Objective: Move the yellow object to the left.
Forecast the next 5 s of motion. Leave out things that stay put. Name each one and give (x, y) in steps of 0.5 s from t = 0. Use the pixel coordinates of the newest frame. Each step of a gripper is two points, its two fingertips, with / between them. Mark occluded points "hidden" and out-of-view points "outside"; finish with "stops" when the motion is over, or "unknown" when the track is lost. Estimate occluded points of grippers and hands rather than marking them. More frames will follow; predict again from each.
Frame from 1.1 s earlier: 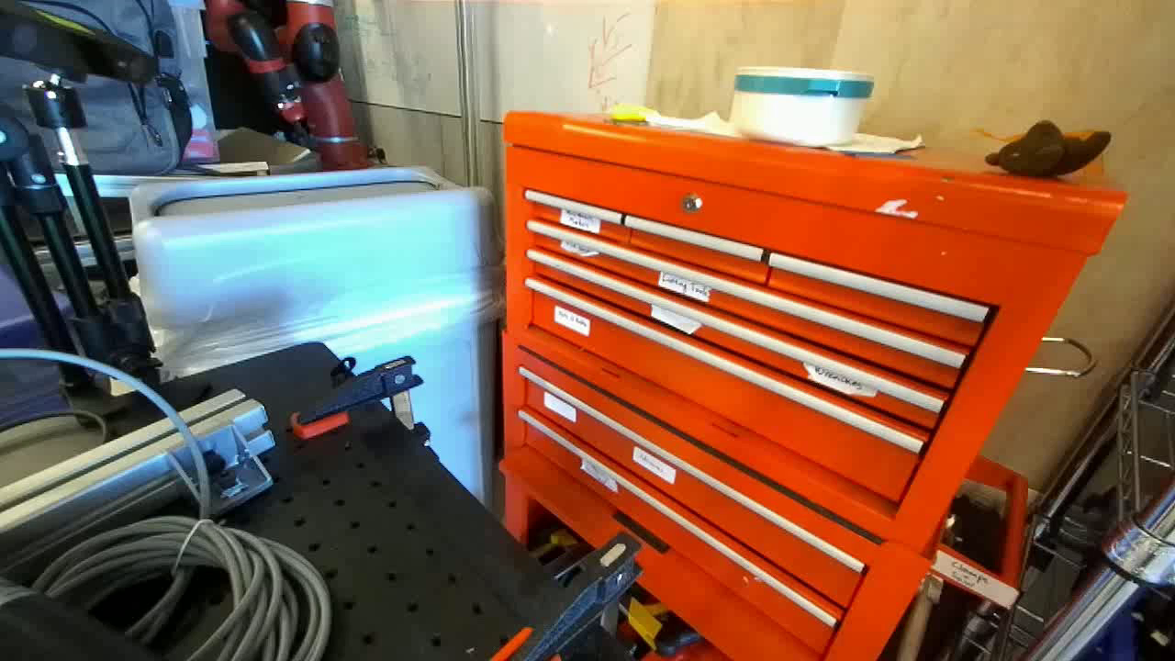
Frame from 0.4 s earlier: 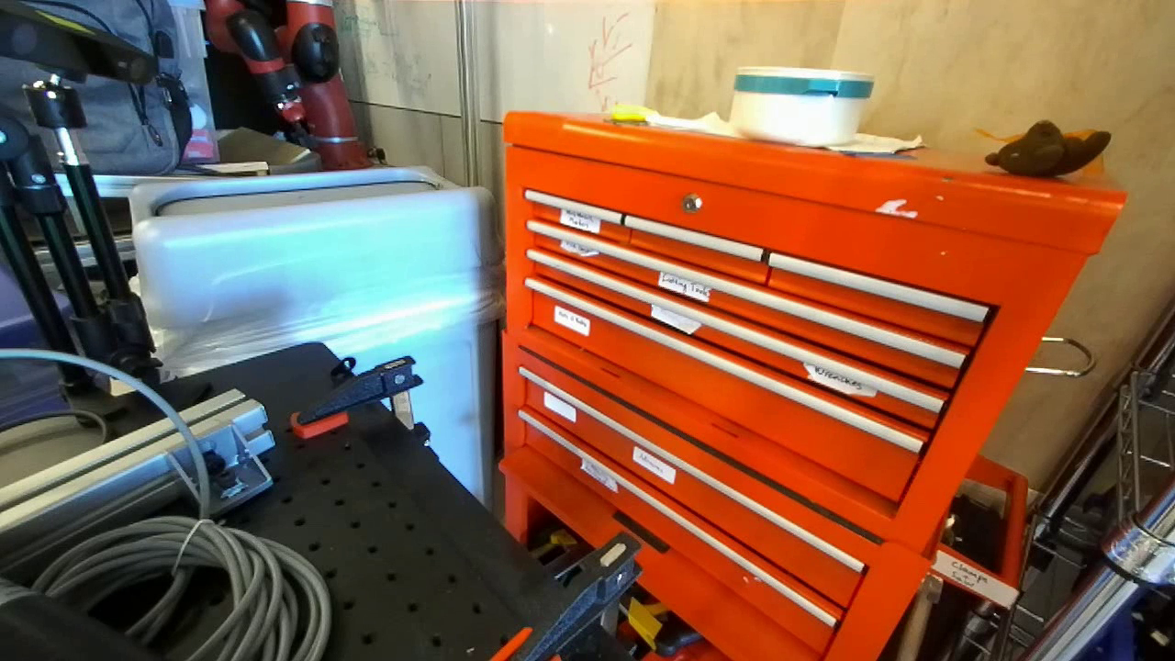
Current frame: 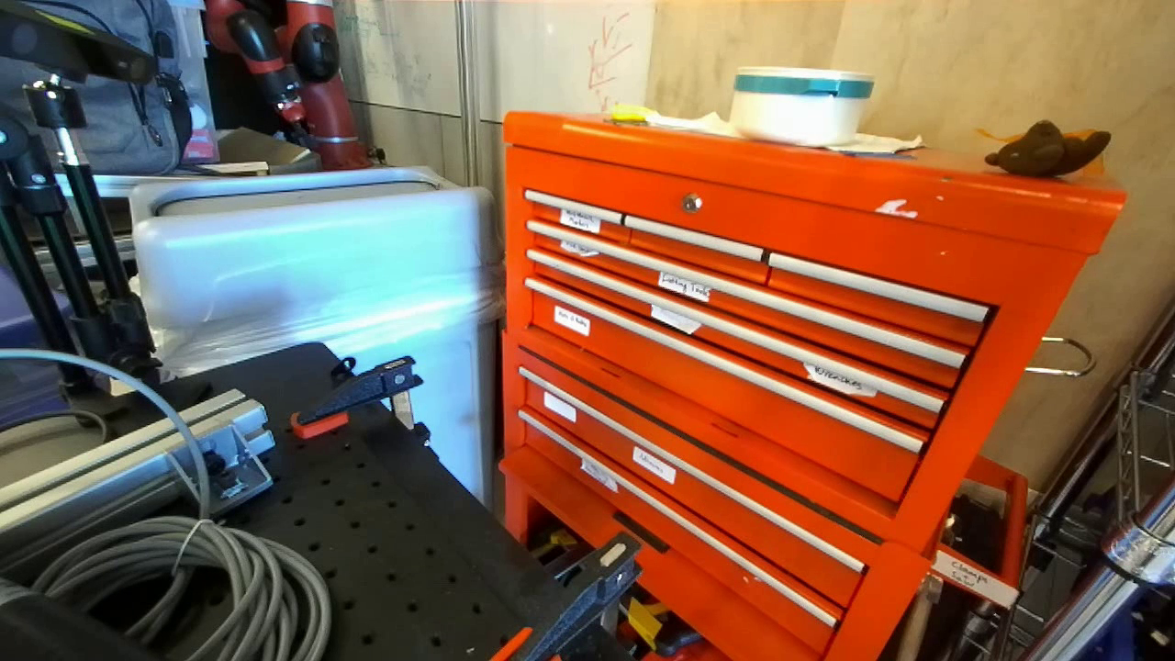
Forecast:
small yellow object: (632, 114) (632, 114) (632, 114) (632, 114) (632, 114) (632, 114) (632, 114) (633, 112) (627, 110) (616, 108) (605, 107)
black robot gripper: outside outside (602, 62)/(573, 59) (616, 85)/(606, 72) (618, 95)/(622, 76) (624, 115)/(629, 93) (632, 125)/(632, 106) (639, 119)/(637, 106) (635, 115)/(634, 104) (621, 114)/(621, 103) (608, 113)/(609, 102)

